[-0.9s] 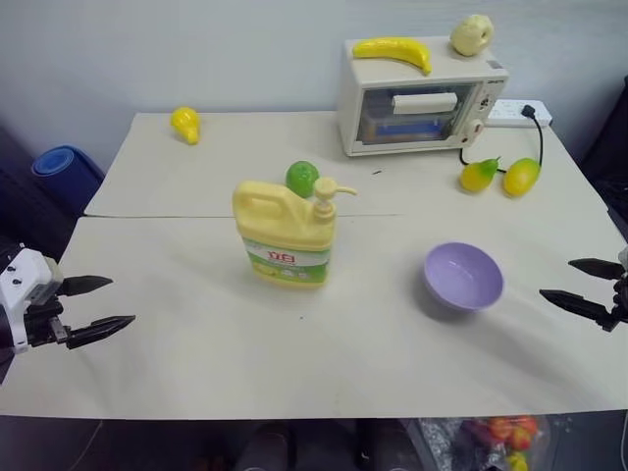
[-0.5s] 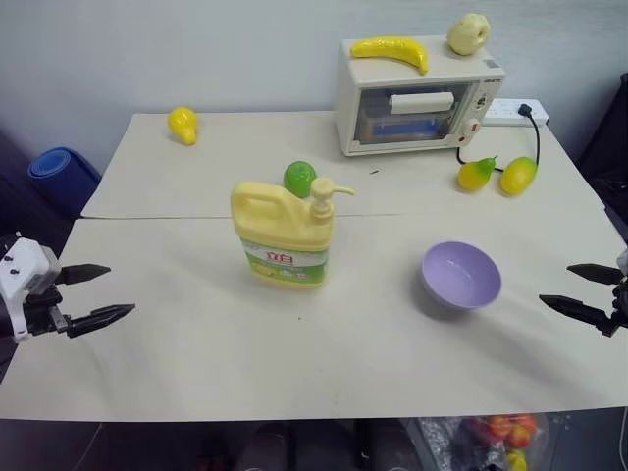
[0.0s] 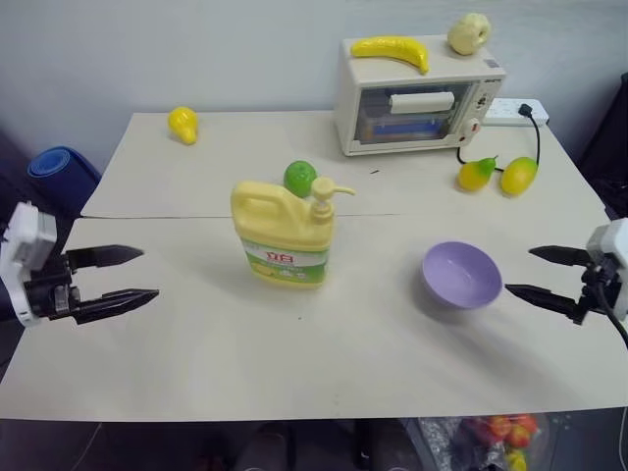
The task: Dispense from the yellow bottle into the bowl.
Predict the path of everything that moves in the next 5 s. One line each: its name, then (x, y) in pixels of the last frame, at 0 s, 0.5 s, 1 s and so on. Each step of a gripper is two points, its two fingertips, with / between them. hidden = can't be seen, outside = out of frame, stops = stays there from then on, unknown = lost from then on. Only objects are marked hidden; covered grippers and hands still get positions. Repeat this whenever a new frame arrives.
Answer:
purple bowl: (462, 277) (462, 277) (461, 277) (444, 265) (371, 213) (375, 209) (379, 205) (377, 199) (368, 189) (363, 183) (361, 183)
yellow bottle pump head: (329, 189) (329, 189) (329, 189) (327, 188) (321, 184) (323, 184) (324, 184) (323, 184) (320, 184) (317, 185) (316, 191)
left gripper: (145, 252)/(160, 291) (245, 272)/(222, 348) (259, 256)/(238, 326) (267, 206)/(255, 268) (267, 129)/(267, 147) (300, 162)/(299, 172) (317, 177)/(316, 183) (322, 177)/(320, 183) (322, 175)/(320, 181) (322, 176)/(320, 182) (321, 183)/(319, 189)
right gripper: (528, 250)/(504, 286) (446, 295)/(429, 331) (439, 292)/(425, 309) (431, 284)/(423, 291) (374, 239)/(367, 252) (382, 237)/(377, 250) (387, 234)/(383, 248) (386, 230)/(383, 244) (377, 218)/(374, 232) (373, 213)/(370, 226) (371, 214)/(368, 227)

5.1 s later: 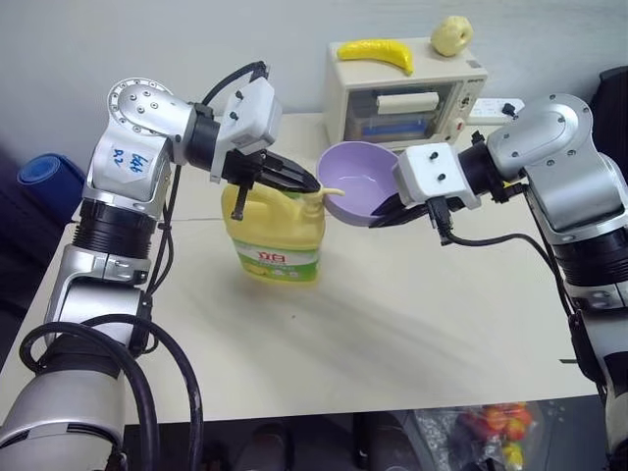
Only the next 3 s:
purple bowl: (360, 184) (359, 186) (366, 203) (377, 219) (386, 234) (396, 248) (399, 254)
left gripper: (321, 184)/(319, 190) (317, 186)/(315, 191) (303, 148)/(300, 170) (269, 130)/(263, 176) (218, 177)/(217, 229) (168, 224)/(171, 283) (133, 240)/(139, 301)
right gripper: (371, 214)/(368, 228) (369, 216)/(367, 230) (376, 231)/(374, 244) (391, 241)/(388, 256) (421, 236)/(415, 262) (450, 230)/(442, 268) (508, 235)/(500, 277)

